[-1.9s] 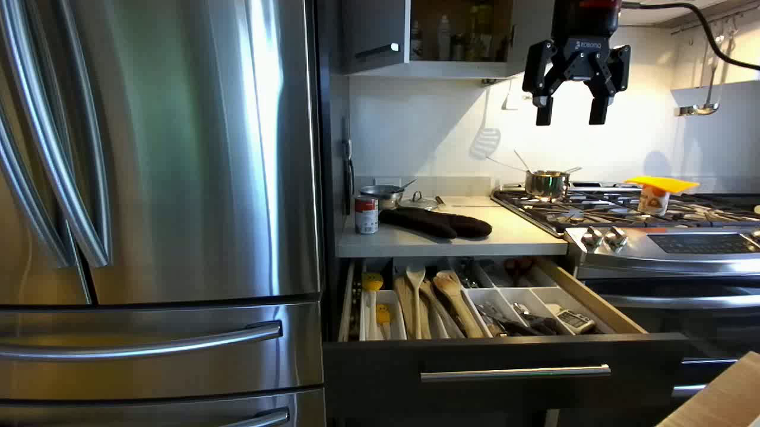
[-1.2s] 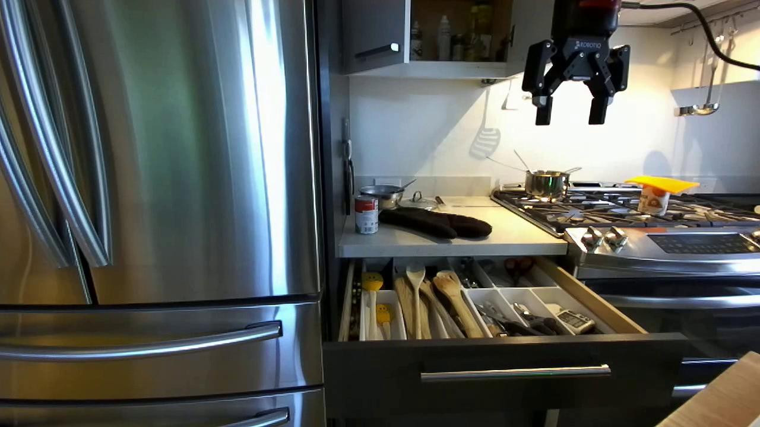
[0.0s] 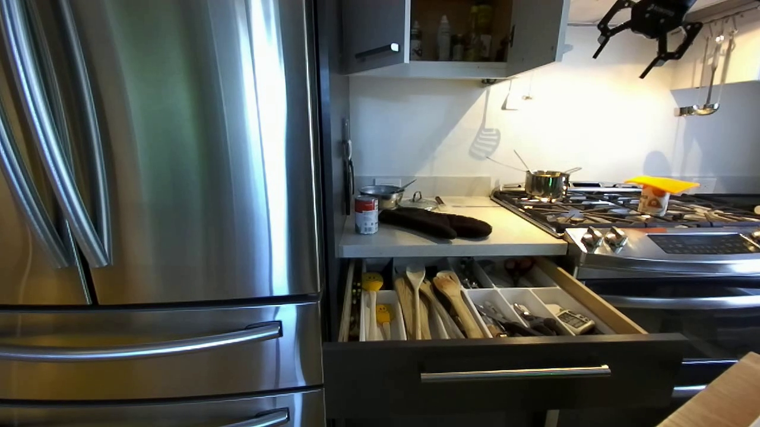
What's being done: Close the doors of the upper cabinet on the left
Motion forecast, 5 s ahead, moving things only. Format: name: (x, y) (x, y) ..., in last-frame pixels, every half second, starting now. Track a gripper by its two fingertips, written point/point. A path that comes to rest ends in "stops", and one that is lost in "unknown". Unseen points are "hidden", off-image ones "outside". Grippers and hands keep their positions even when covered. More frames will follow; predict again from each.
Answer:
grey cabinet door with bar handle: (537, 32) (537, 32) (537, 32) (537, 32) (537, 32) (537, 32) (536, 32) (527, 32) (520, 32) (507, 34) (495, 35)
gripper: (639, 79)/(595, 62) (635, 63)/(600, 44) (635, 62)/(599, 44) (620, 48)/(599, 23) (600, 23)/outside (577, 6)/outside (567, 1)/(567, 0) (548, 3)/(548, 2) outside (505, 3)/(505, 3) (480, 11)/(480, 11)

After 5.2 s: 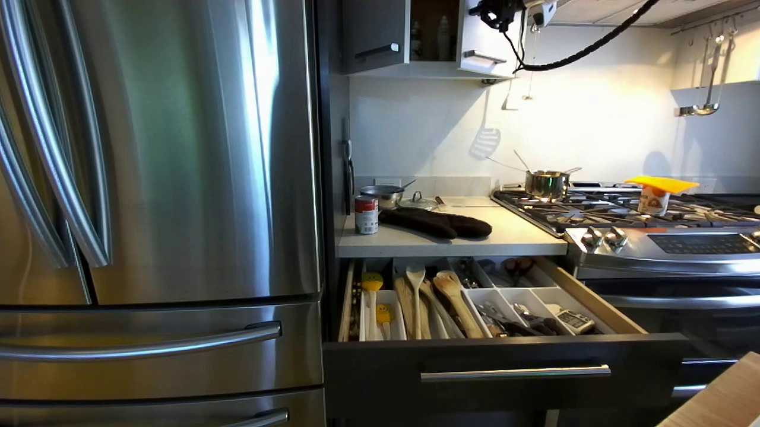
gripper: (470, 14)/(470, 14) (457, 26)/(457, 26) (453, 42)/(453, 41) (463, 43)/(463, 42) (468, 15)/(467, 15) outside outside outside outside outside outside

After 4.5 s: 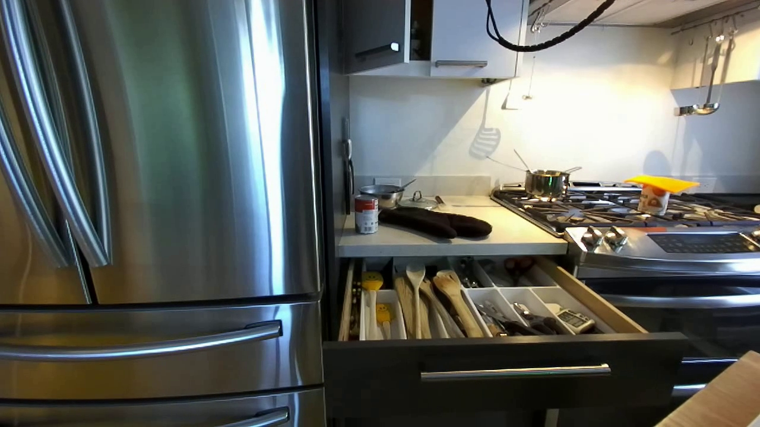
gripper: outside outside outside (415, 14)/(415, 14) (420, 26)/(420, 26) (412, 39)/(411, 39) (429, 44)/(425, 42) (471, 46)/(447, 37) (512, 49)/(476, 42) (547, 69)/(507, 68) (560, 90)/(519, 90)

